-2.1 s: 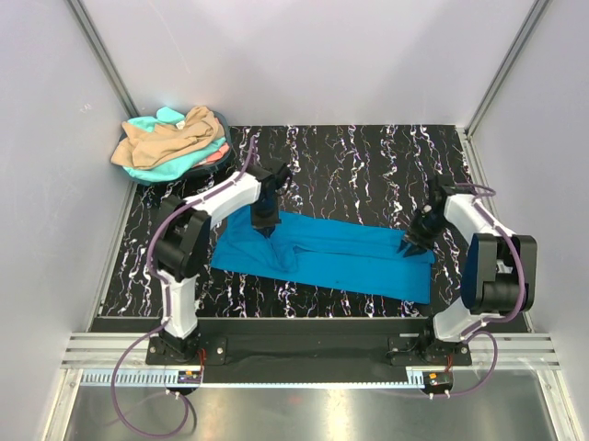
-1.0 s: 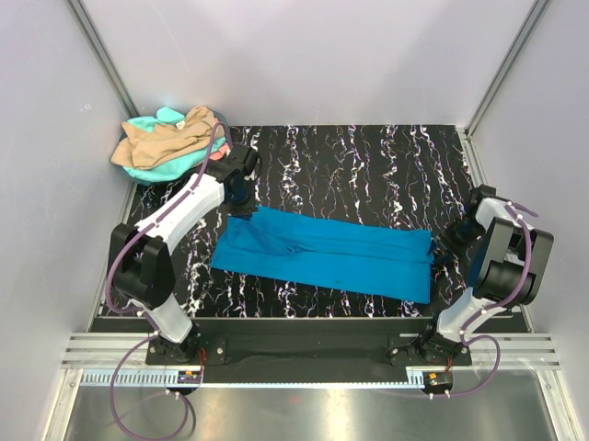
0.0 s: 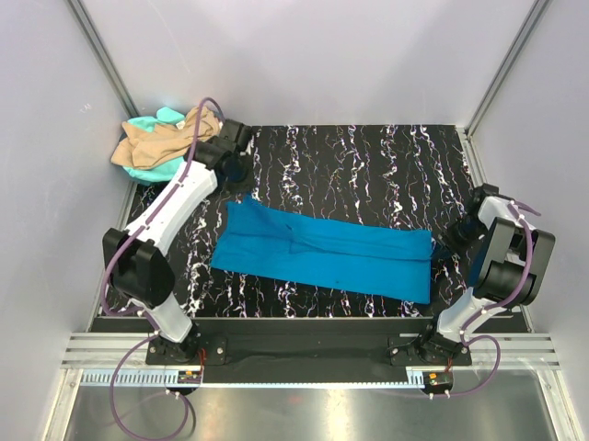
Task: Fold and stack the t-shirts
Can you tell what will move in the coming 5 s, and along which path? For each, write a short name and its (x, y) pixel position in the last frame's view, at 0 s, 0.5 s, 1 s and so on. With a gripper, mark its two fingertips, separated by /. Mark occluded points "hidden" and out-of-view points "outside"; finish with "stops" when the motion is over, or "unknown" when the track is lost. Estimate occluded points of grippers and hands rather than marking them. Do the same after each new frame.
blue t-shirt: (320, 253) (313, 244) (311, 236) (313, 243) (316, 248) (318, 250) stops
left gripper: (245, 195)/(248, 194) (254, 160)/(258, 159) (249, 146)/(253, 144) (244, 166)/(248, 164) (233, 191)/(237, 188) (228, 209)/(231, 207) (224, 220)/(228, 217) (221, 230)/(225, 227) (220, 239)/(224, 237) (220, 249)/(223, 247) (231, 256)/(234, 254)
right gripper: (433, 249)/(434, 256) (433, 238)/(436, 242) (434, 232)/(437, 235) (431, 239)/(434, 243) (429, 247)/(432, 250) (429, 252)/(432, 256) (429, 256)/(432, 260) (429, 260)/(431, 263) stops

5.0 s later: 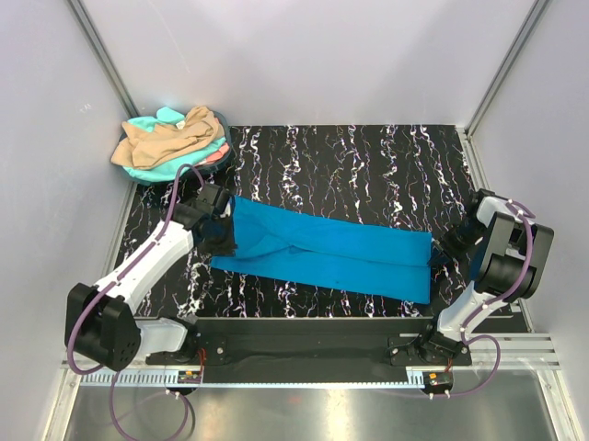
left gripper: (231, 256)/(235, 255) (229, 262)/(233, 260) (229, 264)/(233, 263) (230, 264)/(234, 262) (231, 264)/(236, 263) (232, 266)/(237, 264) (232, 265)/(237, 263) (234, 243)/(239, 242) (239, 222)/(243, 220) (241, 210)/(245, 209) (240, 208)/(245, 206)
right gripper: (428, 262)/(431, 266) (428, 262)/(431, 266) (401, 255)/(406, 258) (331, 237)/(342, 240) (269, 227)/(283, 229) (262, 240)/(275, 241) (265, 246)/(271, 244) (274, 242)/(278, 241) (281, 237)/(285, 238) (284, 231)/(288, 234) (283, 227)/(287, 229)

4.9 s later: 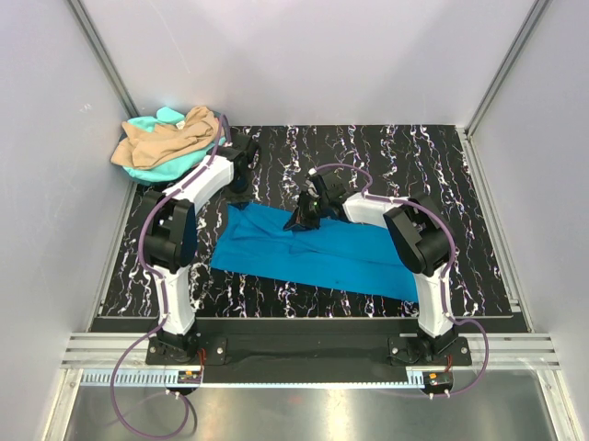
left gripper: (240, 209)/(245, 207) (239, 205)/(245, 203) (227, 202)/(242, 200) (227, 222)/(246, 221) (230, 236)/(247, 236) (229, 235)/(247, 234) (227, 231)/(247, 230) (218, 225)/(245, 222) (198, 238)/(225, 225) (189, 254)/(210, 236) (191, 261)/(209, 244)
right gripper: (283, 228)/(286, 231) (287, 221)/(291, 223) (292, 219)/(306, 223) (287, 224)/(302, 227) (281, 222)/(297, 227) (285, 222)/(296, 227) (291, 222)/(298, 228) (308, 211)/(328, 213) (297, 224)/(318, 220) (270, 244)/(283, 238) (254, 240)/(265, 232)

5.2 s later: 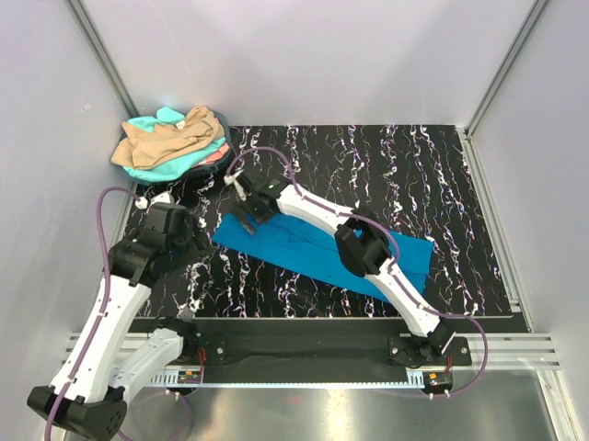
blue t-shirt: (324, 248) (350, 228) (357, 221) (357, 220) (355, 220) (316, 225) (308, 227) stops
left gripper: (191, 263)/(210, 246) (201, 255)/(220, 239) (212, 255)/(230, 241) (226, 250)/(248, 241) (231, 251)/(253, 242) (227, 256)/(249, 247) (249, 279)/(268, 276) (251, 299)/(267, 296) (255, 305)/(268, 303) (260, 309)/(268, 306) (265, 305)/(268, 302)
right gripper: (251, 233)/(262, 223) (296, 176)/(311, 172) (318, 161)/(335, 157) (347, 227)/(380, 222) (340, 237)/(373, 238) (285, 243)/(318, 248) (318, 264)/(342, 268) (323, 302)/(344, 309) (326, 304)/(343, 313) (331, 308)/(342, 313) (335, 305)/(341, 308)

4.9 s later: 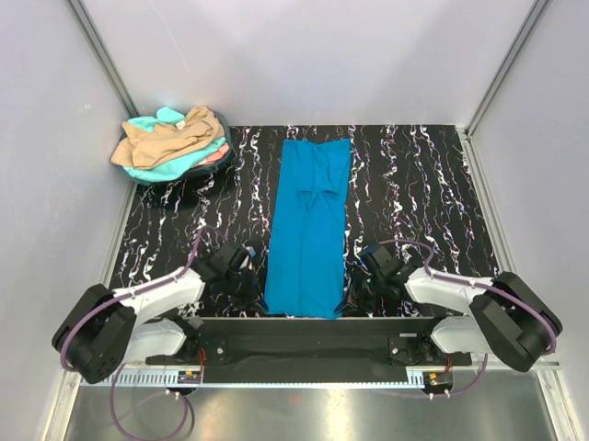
blue t-shirt: (308, 229) (310, 213) (311, 198) (311, 197) (311, 197) (311, 197) (311, 197) (311, 197) (311, 196) (312, 194) (316, 189)
left gripper: (264, 311)/(268, 309) (269, 256)/(273, 254) (274, 205)/(277, 203) (274, 205)/(278, 202) (259, 201)/(275, 194) (292, 213)/(299, 211) (295, 206)/(301, 204) (294, 196)/(300, 194) stops
right gripper: (335, 311)/(341, 314) (339, 258)/(344, 260) (343, 207)/(347, 210) (342, 207)/(345, 208) (346, 194)/(359, 203) (342, 206)/(347, 210) (338, 201)/(342, 203) (334, 193)/(339, 195) (324, 199)/(328, 201) (318, 193)/(321, 196) (322, 188)/(326, 192)

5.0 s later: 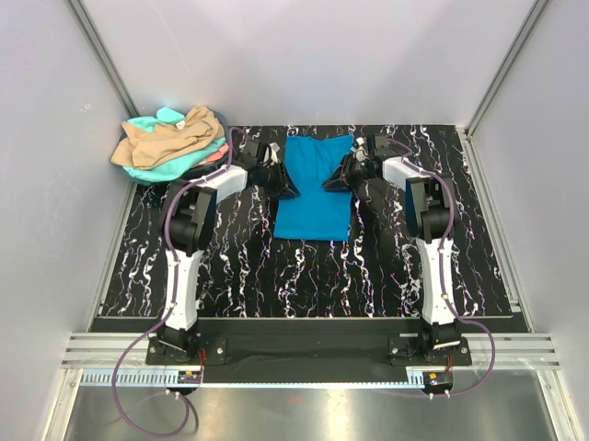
blue t-shirt: (316, 189) (315, 190) (314, 192) (310, 197) stops
left gripper: (295, 197)/(300, 195) (290, 219)/(295, 216) (286, 231)/(291, 228) (282, 238)/(287, 235) (277, 219)/(282, 217) (271, 218)/(278, 215) (265, 226)/(275, 222) (259, 240)/(272, 234) (266, 255)/(277, 243) (269, 254)/(281, 240) (272, 250)/(277, 245)
right gripper: (322, 186)/(326, 190) (319, 213)/(323, 216) (324, 237)/(327, 240) (345, 249)/(349, 252) (337, 217)/(341, 219) (339, 210)/(345, 216) (346, 215)/(357, 225) (349, 226)/(364, 241) (342, 238)/(359, 252) (340, 240)/(355, 254) (338, 239)/(348, 250)

